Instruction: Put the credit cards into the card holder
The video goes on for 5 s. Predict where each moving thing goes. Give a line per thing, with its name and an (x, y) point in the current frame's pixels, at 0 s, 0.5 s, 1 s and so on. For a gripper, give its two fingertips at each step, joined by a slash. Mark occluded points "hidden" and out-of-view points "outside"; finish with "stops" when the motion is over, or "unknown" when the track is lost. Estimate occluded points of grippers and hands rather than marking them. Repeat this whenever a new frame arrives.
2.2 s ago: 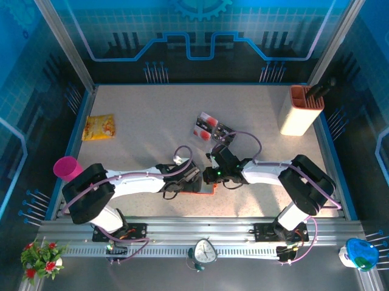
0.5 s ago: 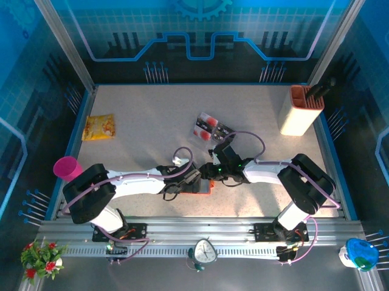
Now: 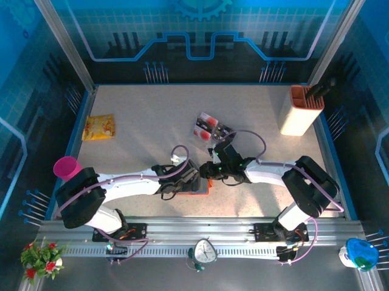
robot's left gripper: (173, 180)/(195, 181) (168, 177)/(190, 178) (150, 180)/(173, 179) (148, 179)/(170, 176) (150, 178)/(171, 174) (150, 180)/(172, 177) (153, 178)/(174, 175) (154, 178)/(175, 175) stops
robot's right gripper: (200, 173)/(203, 174) (193, 170)/(197, 170) (178, 172)/(184, 173) (174, 180)/(179, 180) (177, 173)/(182, 174) (197, 133)/(204, 132) (216, 131)/(222, 128) (221, 137)/(226, 134) (222, 138)/(226, 135) (223, 137)/(224, 136) (220, 138)/(221, 137)

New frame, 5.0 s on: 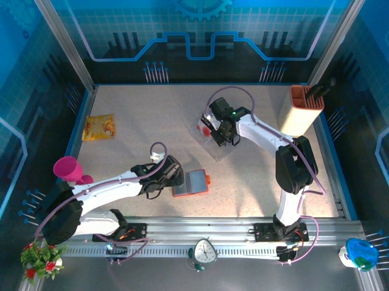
black credit card: (219, 138) (219, 133) (206, 147) (195, 167) (191, 173) (190, 174) (191, 175) (191, 177) (191, 179) stops
robot's left gripper: (156, 177)/(178, 175) (156, 177)/(178, 175) (156, 179)/(178, 177) (155, 183)/(176, 181) (154, 185)/(175, 183) stops
robot's right gripper: (221, 138)/(221, 137) (219, 131)/(220, 131) (210, 147)/(210, 146) (197, 170)/(198, 170) (196, 173)/(196, 173) (195, 174)/(196, 174) (195, 175)/(196, 175) (196, 177)/(196, 177) (195, 179)/(196, 179) stops

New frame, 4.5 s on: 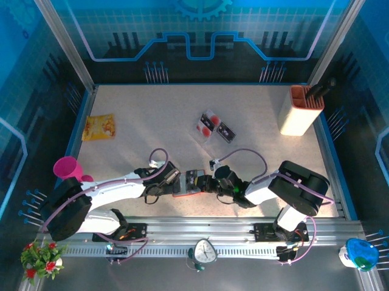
black credit card: (192, 181) (192, 182) (191, 182) (189, 183) (187, 183) (187, 183) (186, 183) (183, 184) (183, 184) stops
robot's left gripper: (153, 187)/(174, 185) (153, 187)/(174, 185) (153, 187)/(174, 185) (153, 187)/(174, 185) (153, 186)/(174, 184) (146, 186)/(168, 183) (144, 188)/(166, 186) stops
robot's right gripper: (197, 180)/(197, 180) (196, 181)/(197, 181) (197, 183)/(197, 183) (194, 184)/(194, 184) (190, 185)/(196, 184) (191, 180)/(192, 180) (188, 183)/(189, 183) (184, 184)/(184, 184) stops

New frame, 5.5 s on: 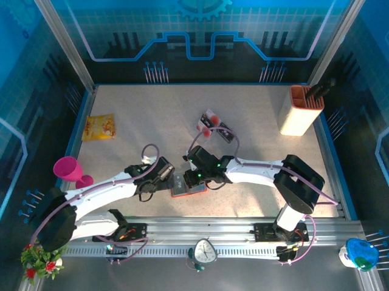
robot's left gripper: (145, 183)/(167, 180) (141, 188)/(163, 184) (144, 192)/(166, 188) (144, 192)/(166, 189) (144, 191)/(166, 188) (139, 188)/(161, 183) (142, 187)/(164, 184) (142, 187)/(164, 184) (144, 178)/(166, 174) (158, 176)/(179, 172) (164, 182)/(186, 179)
robot's right gripper: (187, 180)/(187, 180) (189, 182)/(190, 182) (190, 185)/(190, 185) (186, 187)/(187, 187) (186, 186)/(186, 186) (185, 184)/(185, 184) (184, 186)/(184, 186) (183, 186)/(183, 186) (192, 171)/(195, 170) (197, 171)/(198, 171) (197, 173)/(197, 173)

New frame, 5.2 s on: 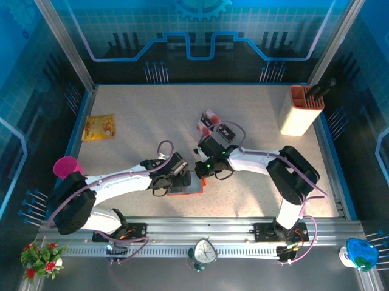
robot's left gripper: (164, 182)/(185, 179) (165, 182)/(186, 180) (165, 183)/(187, 181) (166, 183)/(187, 181) (165, 183)/(184, 182) (164, 184)/(182, 183) (162, 184)/(179, 183) (160, 184)/(180, 182) (161, 179)/(182, 179) (160, 180)/(181, 180) (160, 183)/(177, 183)
robot's right gripper: (198, 174)/(199, 173) (199, 173)/(199, 172) (198, 170)/(198, 170) (196, 175)/(196, 175) (195, 175)/(195, 175) (194, 173)/(197, 172) (190, 178)/(194, 177) (189, 176)/(193, 176) (192, 176)/(192, 176) (188, 177)/(188, 177) (187, 177)/(189, 176)

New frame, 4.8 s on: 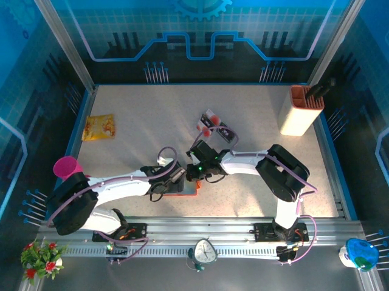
robot's left gripper: (159, 182)/(178, 183) (160, 183)/(176, 184) (160, 183)/(176, 184) (155, 180)/(175, 179) (142, 174)/(163, 169) (141, 174)/(161, 168) (141, 176)/(162, 169) (143, 177)/(165, 170) (146, 177)/(168, 172) (152, 175)/(173, 169) (151, 172)/(171, 166)
robot's right gripper: (188, 178)/(188, 177) (186, 175)/(191, 174) (184, 177)/(190, 176) (182, 177)/(187, 177) (166, 174)/(173, 173) (160, 179)/(167, 178) (173, 169)/(180, 169) (191, 180)/(201, 176) (196, 178)/(197, 178) (197, 176)/(205, 174) (191, 181)/(200, 178)

